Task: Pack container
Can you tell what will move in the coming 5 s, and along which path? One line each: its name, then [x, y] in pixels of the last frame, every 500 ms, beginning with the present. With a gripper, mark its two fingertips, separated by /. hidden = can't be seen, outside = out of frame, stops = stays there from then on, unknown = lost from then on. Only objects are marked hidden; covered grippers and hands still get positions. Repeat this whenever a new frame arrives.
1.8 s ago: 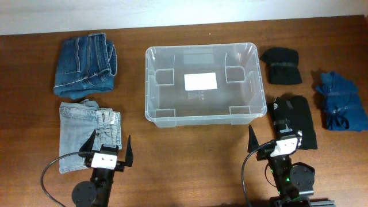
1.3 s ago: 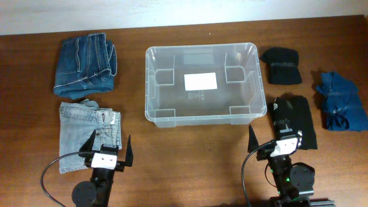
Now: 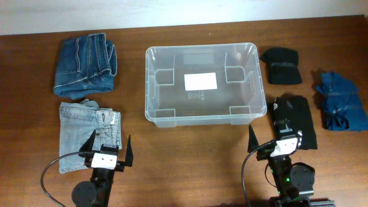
blue taped garment bundle: [342, 102] [342, 102] [342, 102] [342, 102] [342, 102] [342, 102] [342, 102] [342, 102] [342, 102] [342, 102] [331, 94]
robot's right gripper: [251, 126]/[280, 120] [251, 126]/[280, 120] [251, 126]/[280, 120] [251, 126]/[280, 120] [251, 124]/[282, 118] [277, 114]/[319, 108] [310, 59]/[353, 57] [333, 64]/[367, 70] [358, 79]/outside [352, 105]/outside [338, 94]/[353, 113]

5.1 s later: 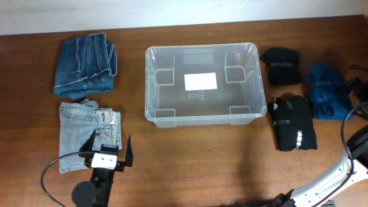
blue taped garment bundle: [328, 92] [315, 80] [314, 80] [313, 80] [317, 78] [306, 66] [270, 42] [224, 43] [184, 74] [178, 87] [176, 90]
small black garment bundle: [282, 66] [277, 63] stops
robot's right gripper: [333, 90]/[347, 108] [329, 70]/[346, 84] [323, 74]/[343, 76] [308, 79]/[326, 81] [313, 80]/[316, 81] [347, 58]/[348, 59] [321, 15]/[322, 16] [209, 47]/[211, 47] [186, 73]/[188, 73] [178, 84]/[180, 84] [166, 83]/[187, 88]

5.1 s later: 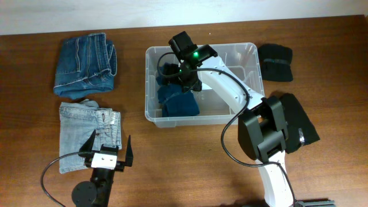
large black garment bundle with white logo: [291, 123] [291, 123] [291, 123] [291, 123] [291, 123] [291, 123] [291, 123] [293, 116] [300, 102] [318, 102] [320, 103]
robot's right gripper: [164, 82]/[187, 87] [186, 74]/[202, 74] [200, 90]/[200, 90] [192, 96]/[192, 96] [210, 70]/[230, 68] [296, 51]/[328, 62] [300, 108]/[306, 112] [288, 124]/[291, 126] [295, 95]/[301, 98] [321, 102]/[323, 105] [325, 78]/[343, 96]

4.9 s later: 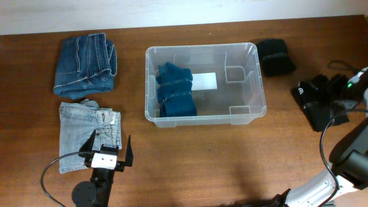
large black garment bundle with white logo: [320, 103] [320, 103] [319, 103] [319, 103] [321, 95] [332, 70] [317, 49] [272, 46] [226, 59] [219, 71] [212, 82]
robot's right gripper: [320, 87]/[332, 102] [330, 81]/[357, 89] [322, 95]/[346, 100] [314, 99]/[334, 104] [321, 98]/[323, 99] [338, 65]/[339, 66] [335, 42]/[335, 43] [263, 42]/[263, 43] [222, 60]/[223, 61] [214, 76]/[214, 77] [204, 81]/[215, 86]

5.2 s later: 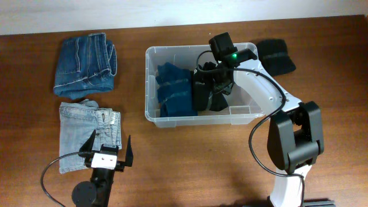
robot's right gripper: [201, 80]/[218, 88] [211, 78]/[232, 81] [231, 80]/[231, 80] [226, 89]/[226, 89] [228, 85]/[228, 85] [266, 32]/[288, 36] [296, 37]/[296, 37] [273, 53]/[273, 53] [278, 63]/[278, 63] [279, 77]/[279, 77] [300, 57]/[300, 57]

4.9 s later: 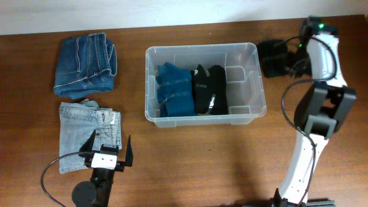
small black garment bundle: [274, 58] [276, 59] [276, 59] [278, 67] [283, 72] [283, 73] [283, 73] [280, 73] [278, 69] [291, 49] [291, 32]
robot's right gripper: [293, 71]/[293, 71] [297, 29]/[297, 29] [278, 50]/[278, 50] [282, 62]/[282, 62] [290, 65]/[304, 70] [298, 70]/[321, 75] [280, 76]/[299, 78] [276, 76]/[292, 77] [290, 73]/[290, 73] [303, 50]/[303, 50] [282, 30]/[282, 30]

